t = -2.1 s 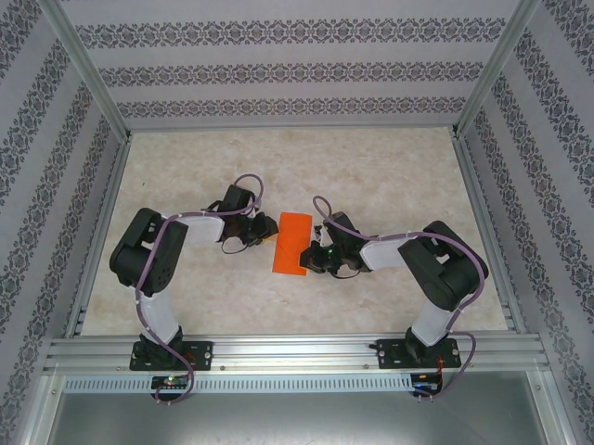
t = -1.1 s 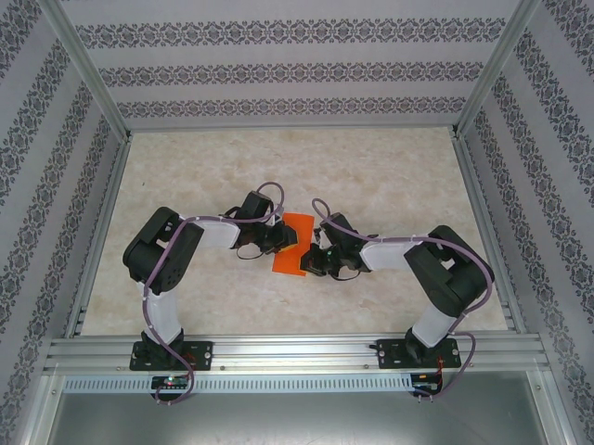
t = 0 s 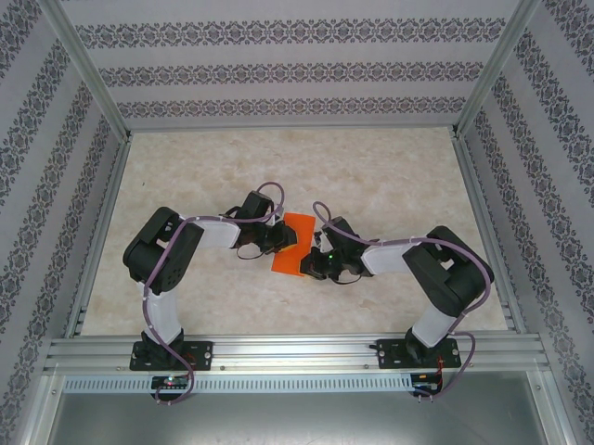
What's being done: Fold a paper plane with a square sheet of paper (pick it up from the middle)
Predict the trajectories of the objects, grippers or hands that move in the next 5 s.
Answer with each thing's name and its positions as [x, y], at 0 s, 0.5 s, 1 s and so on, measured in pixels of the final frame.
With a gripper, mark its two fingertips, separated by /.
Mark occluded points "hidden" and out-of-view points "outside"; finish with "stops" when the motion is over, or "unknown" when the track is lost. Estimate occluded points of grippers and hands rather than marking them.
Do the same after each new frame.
robot's right gripper: [299, 273]/[300, 273] [310, 272]/[314, 274] [301, 250]/[308, 254] [300, 251]/[308, 255] [300, 250]/[307, 255] [301, 245]/[307, 250] [301, 244]/[309, 249] [298, 244]/[305, 248] [298, 246]/[305, 251] [297, 249]/[305, 253] [302, 230]/[310, 235]

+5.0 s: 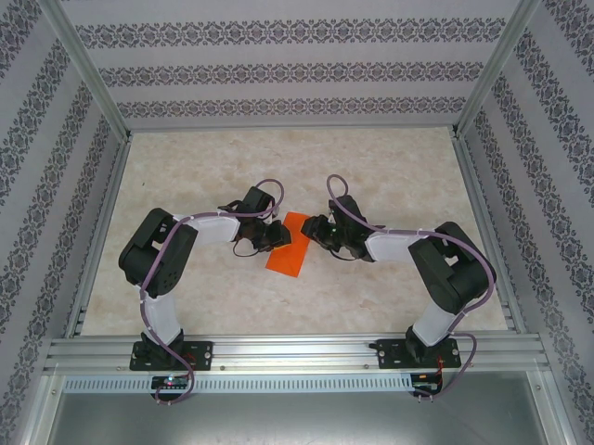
orange sheet of paper: [291, 244] [291, 244] [290, 244] [289, 243] [291, 240] [304, 236] [329, 251] [326, 257] [304, 257] [295, 257] [295, 257]
robot's left gripper: [284, 245]/[289, 243] [283, 245]/[288, 243] [283, 245]/[288, 243] [283, 245]/[288, 243] [283, 244]/[288, 242] [262, 216]/[272, 212] [209, 222]/[225, 214] [199, 226]/[216, 216] [216, 230]/[232, 222] [267, 249]/[278, 245] [271, 251]/[281, 247]
robot's right gripper: [302, 230]/[310, 236] [303, 230]/[311, 236] [297, 236]/[304, 241] [293, 243]/[298, 247] [296, 245]/[296, 245] [309, 225]/[309, 225] [357, 236]/[357, 236] [291, 255]/[297, 253] [292, 235]/[306, 237] [304, 240]/[317, 246] [297, 240]/[308, 245]

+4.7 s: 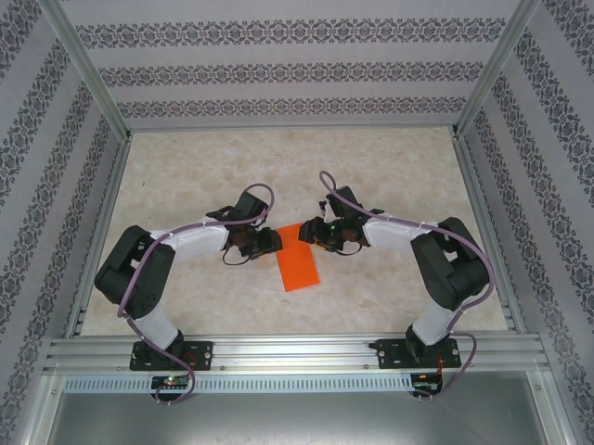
robot's left gripper: [268, 253]/[279, 249] [272, 250]/[282, 246] [276, 249]/[286, 245] [283, 243]/[293, 240] [277, 245]/[293, 249] [294, 284]/[308, 305] [292, 277]/[305, 295] [295, 278]/[299, 284] [294, 274]/[307, 291] [294, 273]/[306, 289] [297, 270]/[301, 275]

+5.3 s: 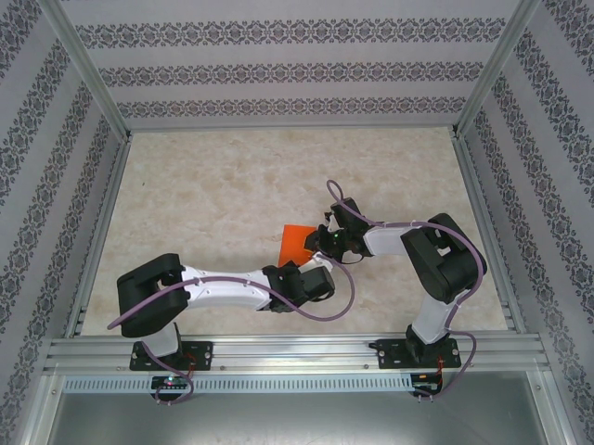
robot's left gripper: [298, 273]/[299, 274] [295, 271]/[295, 271] [296, 269]/[296, 270] [296, 268]/[296, 268] [292, 258]/[292, 258] [290, 258]/[290, 258] stops
robot's right gripper: [304, 248]/[307, 251] [314, 236]/[320, 240] [300, 235]/[301, 235] [303, 240]/[304, 240] stops

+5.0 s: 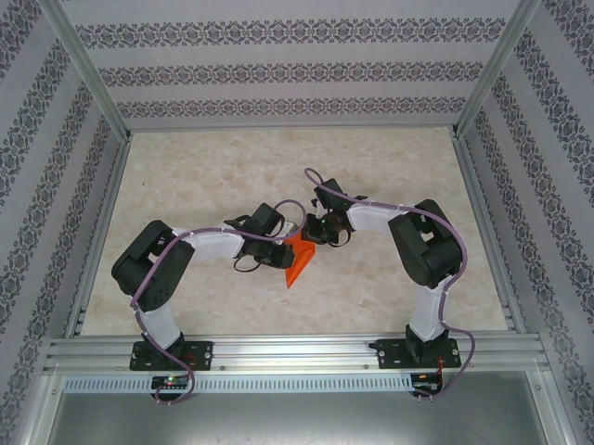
robot's left gripper: [289, 263]/[291, 263] [290, 263]/[292, 264] [291, 263]/[292, 264] [291, 263]/[292, 264] [291, 263]/[292, 263] [290, 263]/[292, 263] [290, 263]/[292, 263] [290, 263]/[292, 263] [290, 263]/[292, 263] [289, 262]/[291, 263] [281, 248]/[289, 249]
robot's right gripper: [303, 240]/[304, 241] [303, 240]/[305, 240] [313, 232]/[315, 233] [298, 258]/[299, 258] [298, 263]/[299, 263] [303, 251]/[304, 251] [304, 253]/[305, 254] [308, 252]/[309, 252] [303, 250]/[304, 250] [298, 259]/[299, 259] [298, 259]/[298, 259]

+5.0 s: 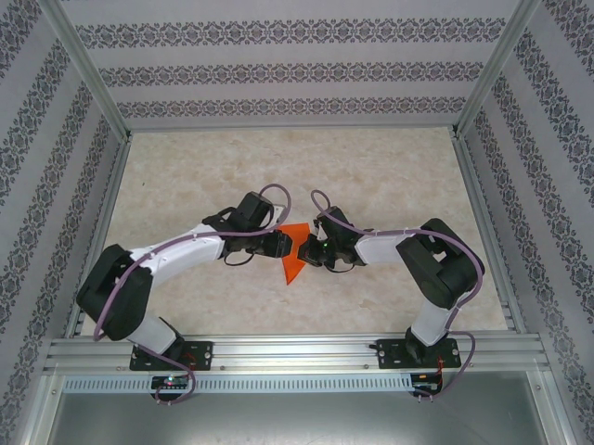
robot's left gripper: [281, 247]/[289, 249] [294, 269]/[299, 269] [293, 274]/[298, 274] [291, 276]/[296, 276] [290, 278]/[294, 278] [289, 276]/[293, 276] [292, 282]/[297, 281] [287, 286]/[291, 285] [289, 278]/[293, 276] stops

